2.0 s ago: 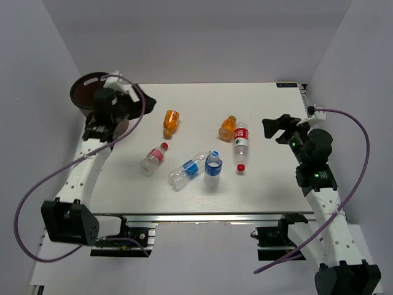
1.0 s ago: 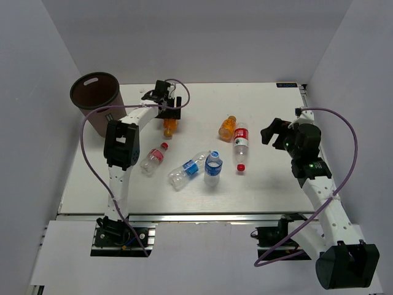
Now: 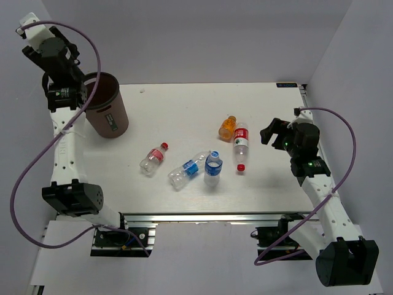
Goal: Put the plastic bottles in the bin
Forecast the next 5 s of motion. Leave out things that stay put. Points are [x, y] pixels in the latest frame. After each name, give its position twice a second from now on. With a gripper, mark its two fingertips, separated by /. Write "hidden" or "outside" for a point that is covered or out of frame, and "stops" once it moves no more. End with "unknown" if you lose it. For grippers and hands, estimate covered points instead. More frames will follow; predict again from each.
robot's left gripper: [47, 53]/[62, 42] [70, 78]/[86, 68] [79, 79]/[99, 68] [147, 135]/[166, 131] [144, 161]/[162, 158] [146, 139]/[158, 137] [82, 73]/[95, 66] [81, 82]/[100, 74] [96, 89]/[116, 79] [161, 121]/[177, 126] [177, 131]/[191, 142]
robot's right gripper: [262, 131]/[280, 134] [262, 131]/[280, 135] [260, 132]/[278, 136] [255, 137]/[272, 140] [251, 137]/[268, 140] [250, 137]/[266, 139] [249, 134]/[265, 135] [227, 152]/[240, 139] [208, 169]/[217, 152] [208, 158]/[216, 148] [213, 151]/[219, 146]

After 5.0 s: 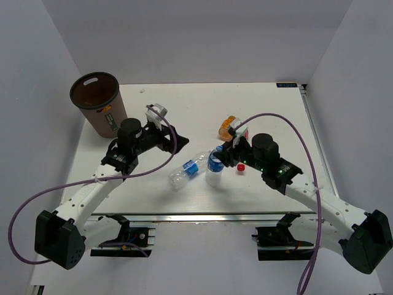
blue-label bottle with blue cap: [215, 167] [210, 149] [208, 152] [195, 133] [104, 74] [102, 85] [104, 100] [106, 109] [106, 109] [106, 109] hidden
robot's left gripper: [175, 130]/[189, 140] [209, 139]/[218, 157] [214, 138]/[221, 152] [196, 116]/[208, 125] [83, 59]/[100, 54] [66, 76]/[86, 66] [75, 56]/[98, 50] [178, 131]/[194, 139] [192, 152]/[207, 162] [191, 142]/[202, 150] [87, 71]/[103, 63]
robot's right gripper: [213, 152]/[218, 147] [208, 134]/[213, 130] [205, 138]/[211, 133] [234, 121]/[251, 117] [246, 126]/[263, 125] [243, 130]/[259, 125] [240, 134]/[257, 131] [241, 138]/[258, 137] stops

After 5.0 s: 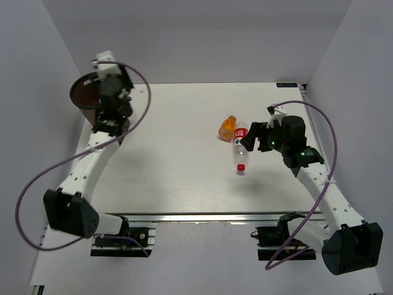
blue-label bottle with white cap: hidden [68, 77] [70, 79] [79, 92] [85, 100] hidden [93, 94] hidden [93, 95] stops
large red-label bottle: [241, 145] [241, 145] [241, 145] [241, 145] [241, 145] [241, 145] [243, 145] [244, 142] [222, 134] [215, 137] [195, 123]
orange juice bottle: [227, 128] [227, 128] [227, 128] [227, 128] [227, 128] [227, 128] [226, 127] [226, 127] [231, 127] [235, 128] [242, 129]
robot's left gripper: [106, 78]/[122, 72] [42, 69]/[54, 55] [45, 66]/[56, 52] [59, 89]/[69, 77] [63, 98]/[77, 82] [56, 84]/[72, 66] [53, 77]/[70, 57] [125, 90]/[142, 81] [186, 106]/[197, 106] [207, 120]/[214, 121] [195, 110]/[206, 111]
robot's right gripper: [241, 140]/[257, 138] [241, 140]/[258, 138] [242, 141]/[259, 137] [241, 142]/[258, 138] [241, 143]/[257, 139] [241, 146]/[259, 146] [236, 153]/[253, 154] [242, 150]/[253, 151] [218, 152]/[226, 147] [213, 155]/[219, 148] [217, 147]/[231, 139]

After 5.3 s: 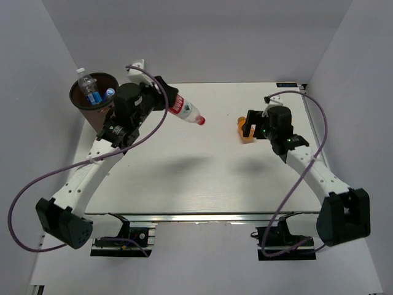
blue-label bottle with blue cap: [108, 106] hidden hidden hidden [109, 99] stops
blue-label bottle with white cap: [93, 95] hidden hidden hidden [100, 92] stops
large red-label bottle: [178, 106] hidden [83, 74] [81, 79] hidden hidden hidden hidden hidden [85, 93] [85, 93]
orange juice bottle: [246, 129] [247, 129] [246, 129] [241, 130] [235, 130] [233, 129] [232, 128] [231, 127] [220, 130] [204, 136] [199, 135]
robot's left gripper: [163, 91]/[177, 89] [68, 73]/[84, 62] [64, 63]/[78, 55] [68, 75]/[82, 68] [69, 89]/[82, 82] [78, 95]/[95, 85] [58, 78]/[78, 62] [70, 85]/[89, 69] [150, 104]/[166, 97] [181, 123]/[196, 119] [189, 119]/[196, 117]
robot's right gripper: [242, 127]/[260, 127] [249, 125]/[267, 127] [252, 127]/[271, 128] [251, 130]/[269, 131] [244, 131]/[261, 132] [224, 121]/[242, 124] [224, 124]/[240, 129] [225, 128]/[238, 132] [207, 137]/[218, 133] [199, 142]/[206, 133] [195, 140]/[202, 131]

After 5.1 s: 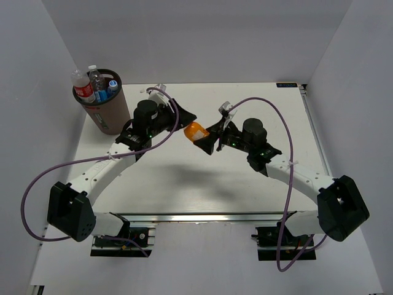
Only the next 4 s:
large red-label bottle: [85, 93] hidden hidden hidden hidden hidden hidden hidden [79, 85]
orange juice bottle: [199, 135] hidden hidden hidden hidden hidden hidden hidden [90, 95]
robot's left gripper: [189, 119]/[196, 117] [150, 89]/[160, 85] [63, 83]/[72, 75] [60, 85]/[69, 77] [68, 88]/[76, 81] [72, 93]/[80, 86] [70, 96]/[86, 82] [59, 85]/[76, 68] [84, 143]/[97, 123]
robot's right gripper: [194, 141]/[203, 130] [194, 138]/[206, 128] [197, 134]/[210, 123] [196, 133]/[209, 122] [198, 134]/[211, 124] [198, 135]/[211, 126] [199, 136]/[212, 127] [204, 132]/[219, 122] [239, 131]/[258, 129]

